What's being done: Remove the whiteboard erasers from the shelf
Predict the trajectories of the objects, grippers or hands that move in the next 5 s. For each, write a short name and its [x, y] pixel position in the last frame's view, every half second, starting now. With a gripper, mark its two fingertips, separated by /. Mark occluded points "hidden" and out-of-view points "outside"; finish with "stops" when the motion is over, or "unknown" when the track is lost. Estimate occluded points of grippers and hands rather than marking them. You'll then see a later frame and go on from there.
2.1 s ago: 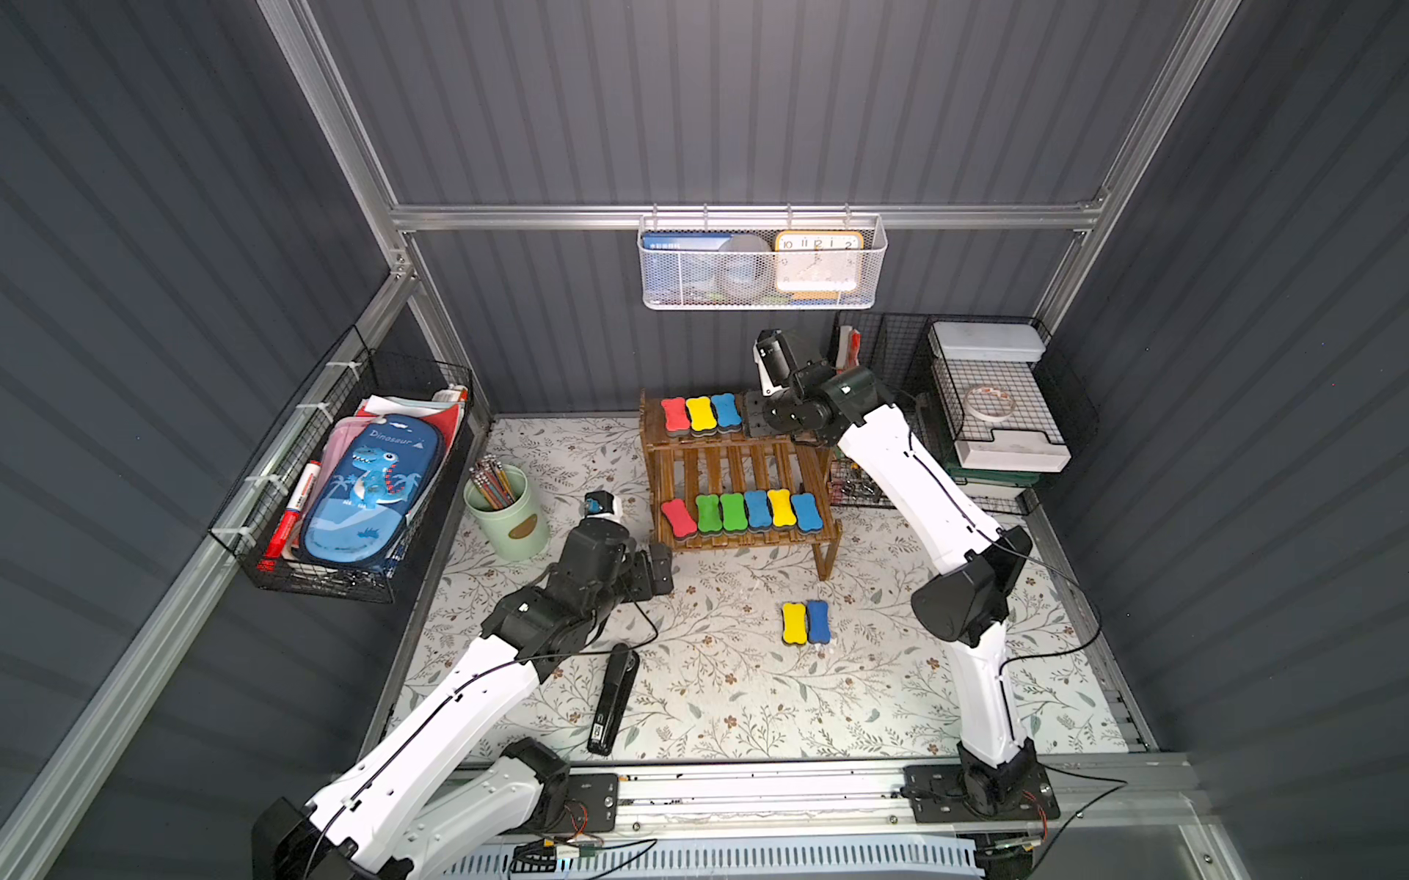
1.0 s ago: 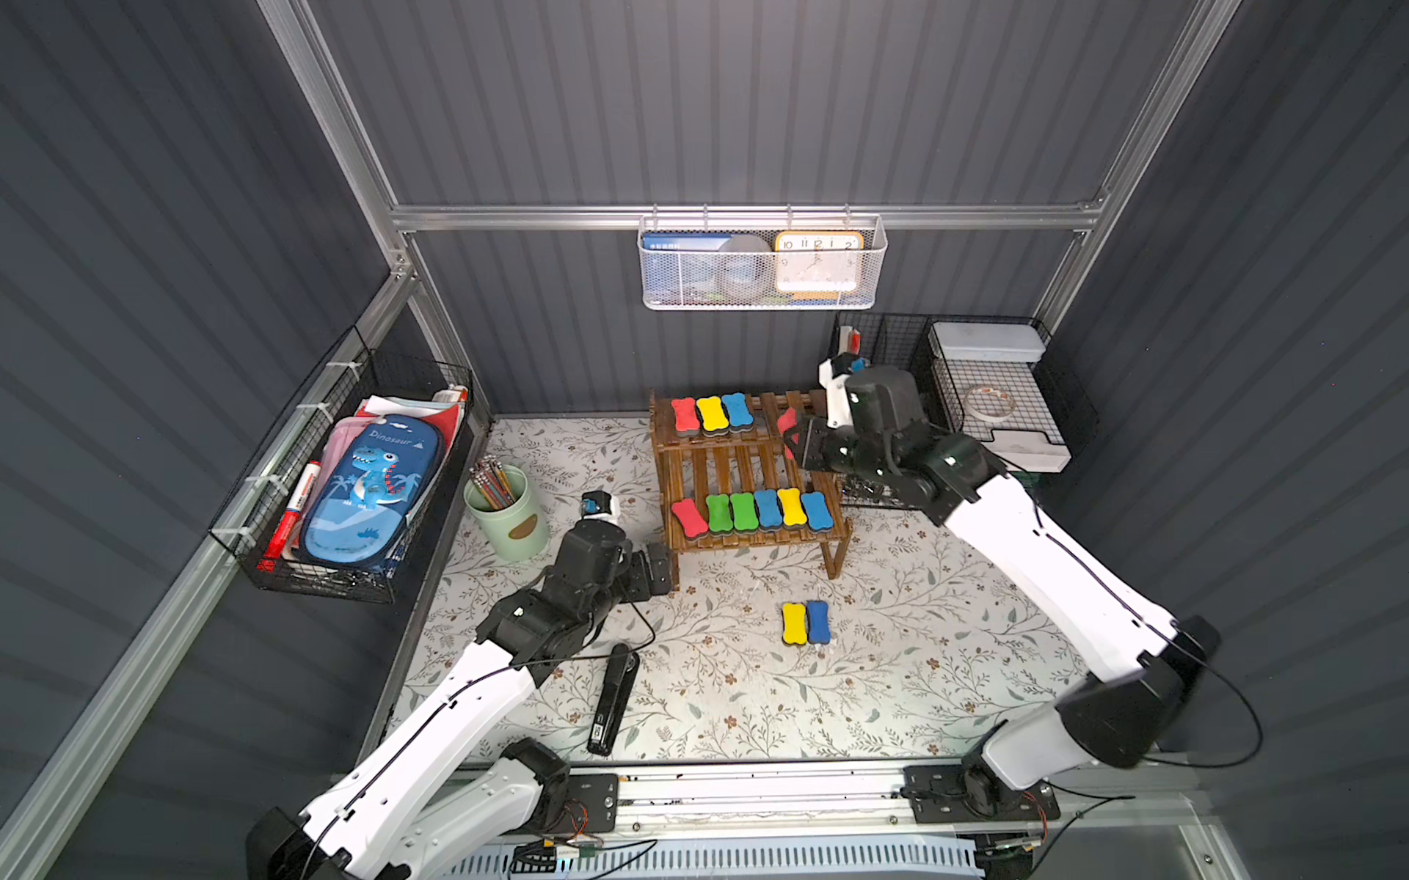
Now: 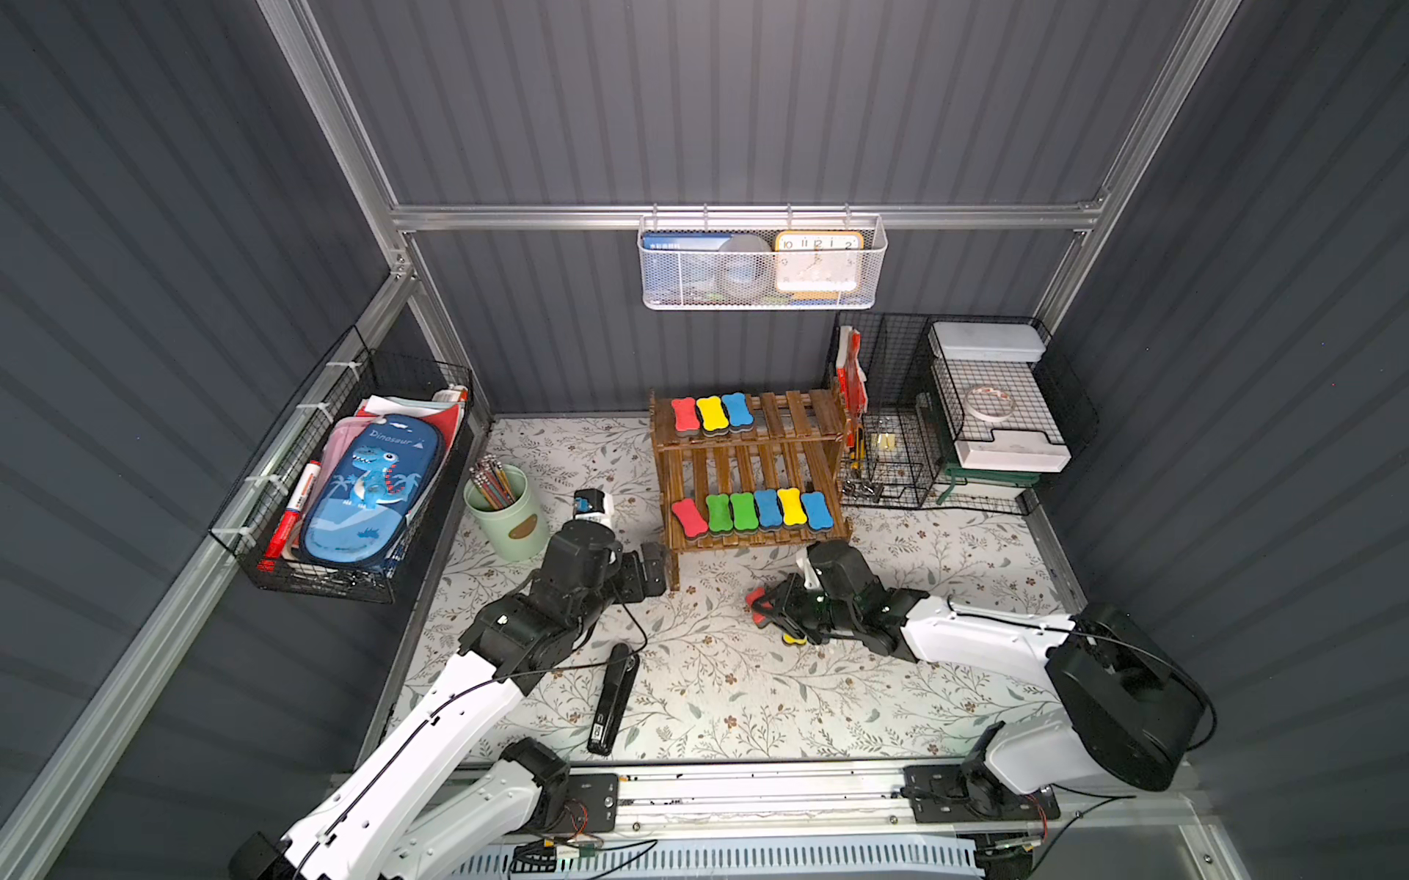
robot's left gripper: [601, 552]/[659, 548] [598, 553]/[657, 550] [598, 553]/[657, 550] [598, 552]/[657, 549] [596, 552]/[656, 548] [598, 555]/[657, 552] [601, 555]/[659, 552] [612, 556]/[669, 554] [615, 536]/[673, 534] [610, 528]/[668, 526] [608, 511]/[669, 509]
robot's right gripper: [755, 606]/[761, 611] [758, 612]/[764, 618] [754, 605]/[765, 618] [754, 611]/[757, 614] [740, 631]/[740, 631] [736, 630]/[736, 630] [758, 616]/[758, 616] [780, 586]/[785, 584] [866, 515]/[874, 517] [850, 517]/[850, 517] [822, 519]/[822, 519]

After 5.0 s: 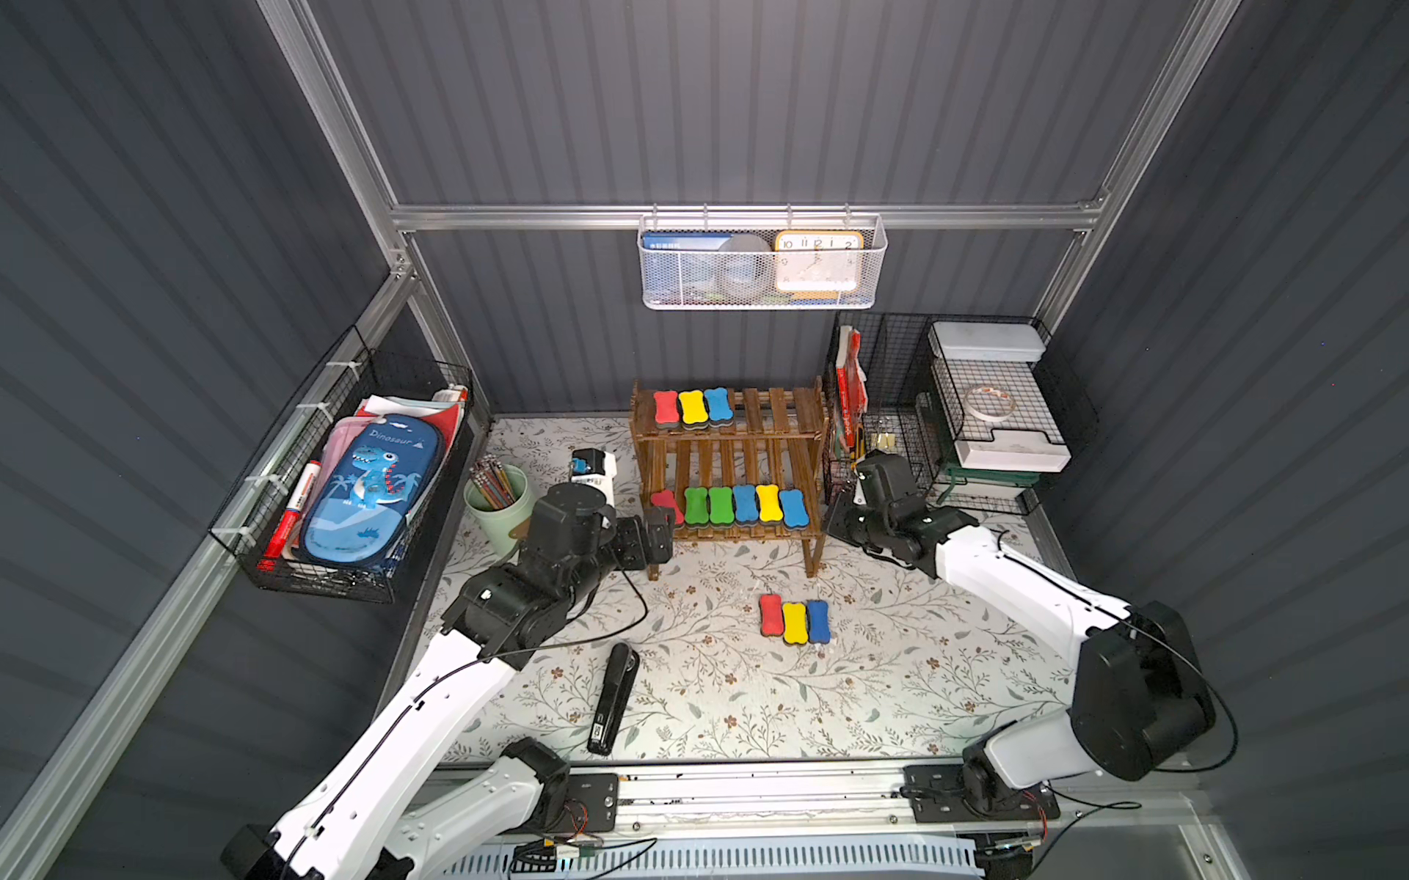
robot's left gripper: [608, 514]/[668, 512] [651, 400]/[708, 405] [700, 392]/[740, 401] [701, 393]/[739, 402] [704, 402]/[740, 412] [706, 403]/[740, 414] [700, 400]/[742, 416] [708, 396]/[744, 409] stops
robot's right gripper: [825, 518]/[825, 518] [829, 506]/[844, 511] [841, 519]/[858, 524] [851, 518]/[867, 524] stops

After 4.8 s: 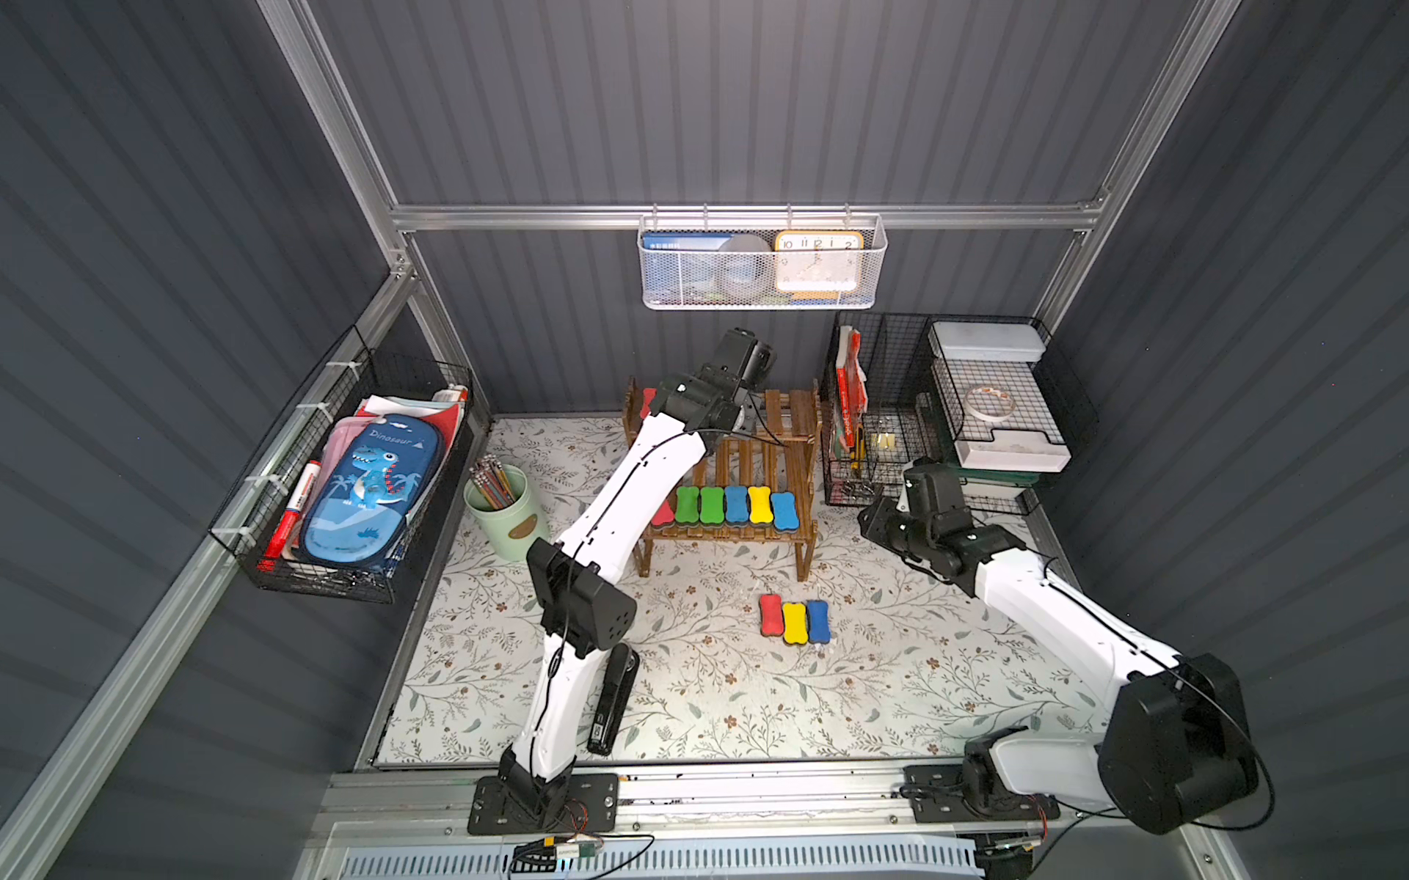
robot's left gripper: [710, 402]/[736, 411] [714, 403]/[732, 408] [709, 427]/[729, 431] [740, 589]/[757, 594] [740, 628]/[755, 633] [729, 622]/[751, 628] [720, 613]/[759, 625] [695, 451]/[737, 455] [680, 389]/[716, 396] [668, 392]/[701, 401] [667, 403]/[700, 412]

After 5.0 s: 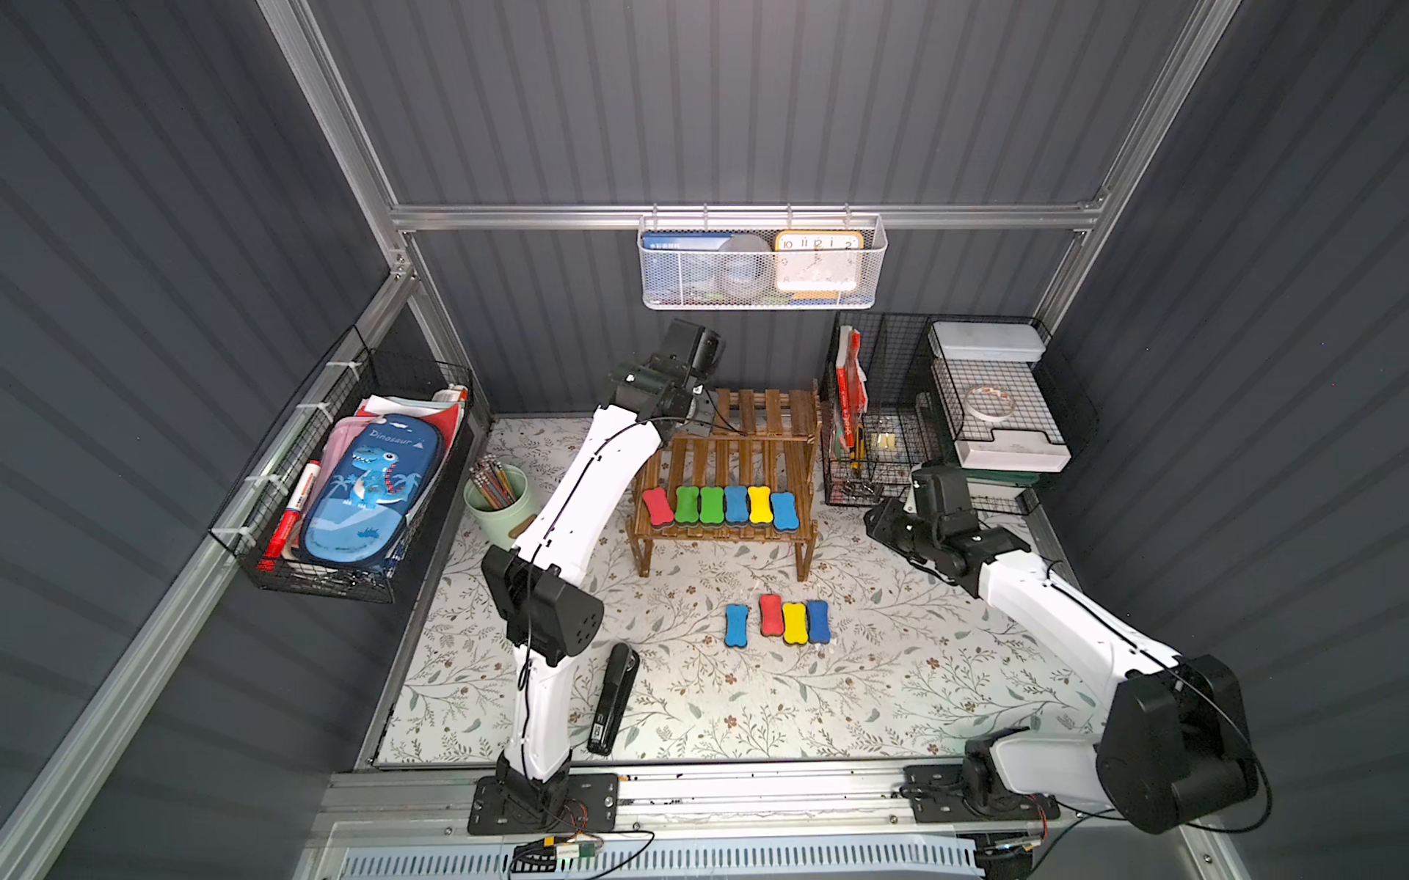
robot's left gripper: [667, 403]/[700, 412] [671, 405]/[696, 412] [676, 400]/[695, 404] [671, 441]/[695, 444] [683, 593]/[701, 595] [704, 620]/[719, 622] [708, 614]/[729, 617] [694, 587]/[732, 592] [652, 397]/[693, 398] [653, 394]/[690, 400] [639, 388]/[678, 395]

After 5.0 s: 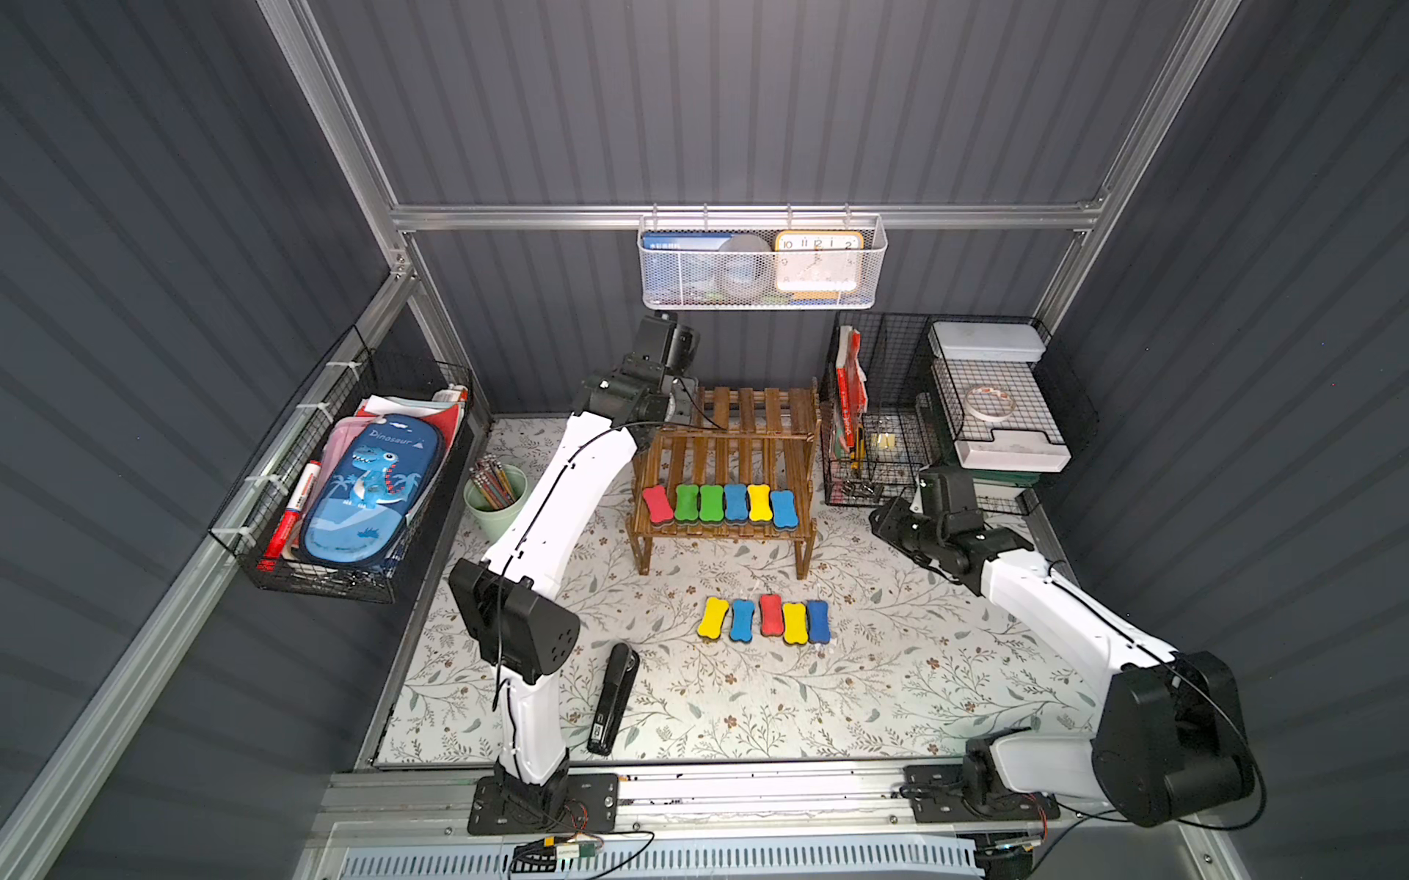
robot's left gripper: [639, 388]/[678, 395] [636, 394]/[671, 401] [646, 401]/[668, 405] [617, 414]/[641, 415] [649, 551]/[670, 552] [672, 602]/[689, 601] [666, 606]/[694, 604] [660, 581]/[704, 577] [633, 551]/[692, 544] [602, 529]/[665, 520] [599, 530]/[663, 521]
robot's right gripper: [871, 516]/[887, 525] [872, 516]/[888, 525] [873, 515]/[889, 524] [873, 515]/[889, 524] [873, 516]/[889, 525] [875, 515]/[890, 525] [876, 517]/[892, 527] [863, 512]/[873, 517] [798, 506]/[815, 507] [783, 506]/[802, 506] [779, 510]/[796, 509]

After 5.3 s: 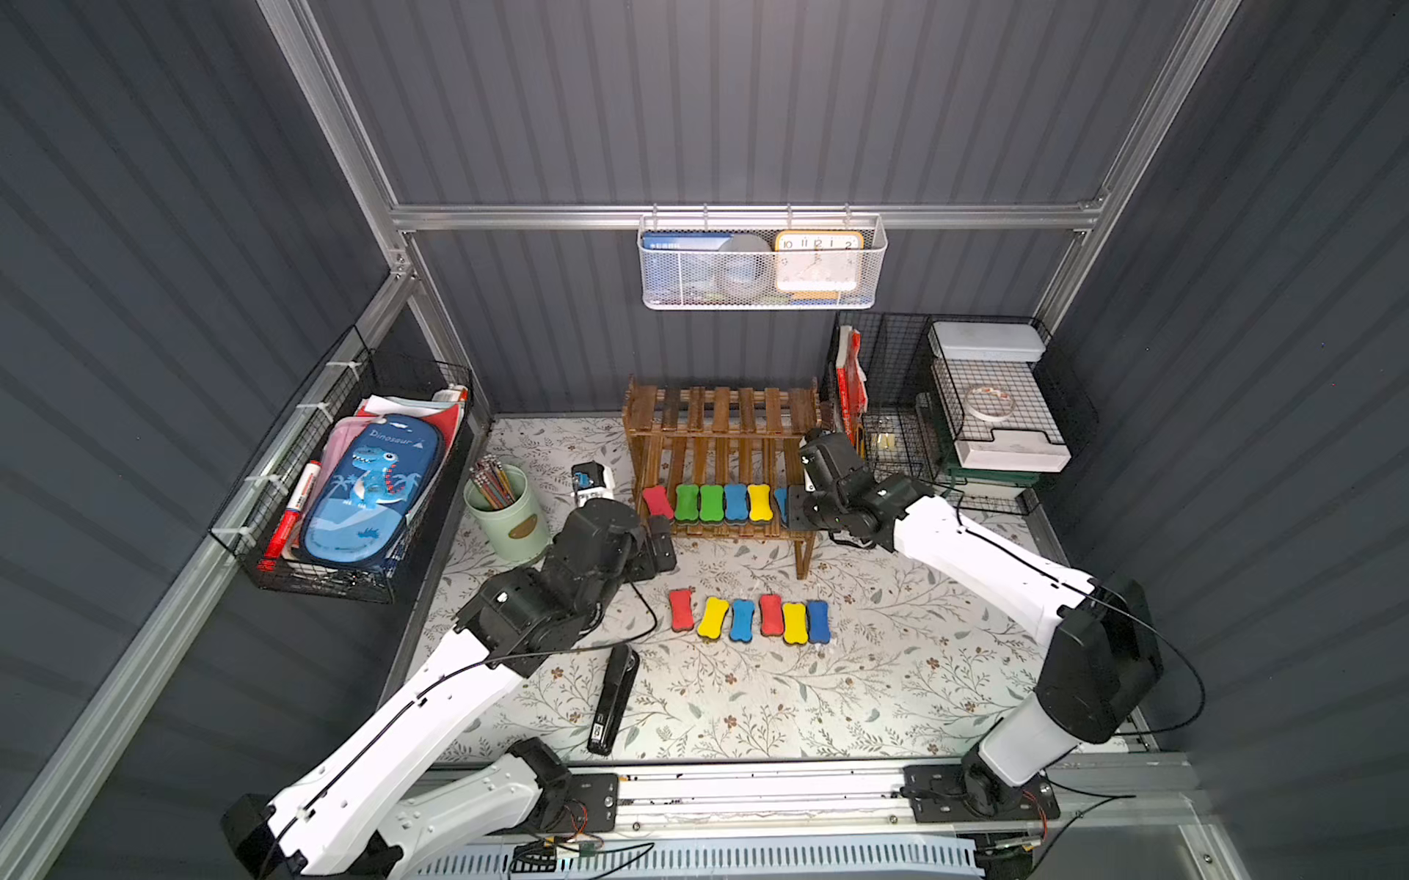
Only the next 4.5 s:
blue eraser: [786, 508] hidden hidden hidden hidden hidden [812, 548] [832, 682] hidden hidden
robot's right gripper: [787, 506]/[802, 505] [780, 499]/[802, 497] [777, 497]/[801, 495] [777, 506]/[800, 505] [780, 507]/[799, 505] [774, 497]/[791, 495] [805, 556]/[821, 556] [827, 684]/[844, 684] [824, 675]/[842, 674] [814, 678]/[837, 673]

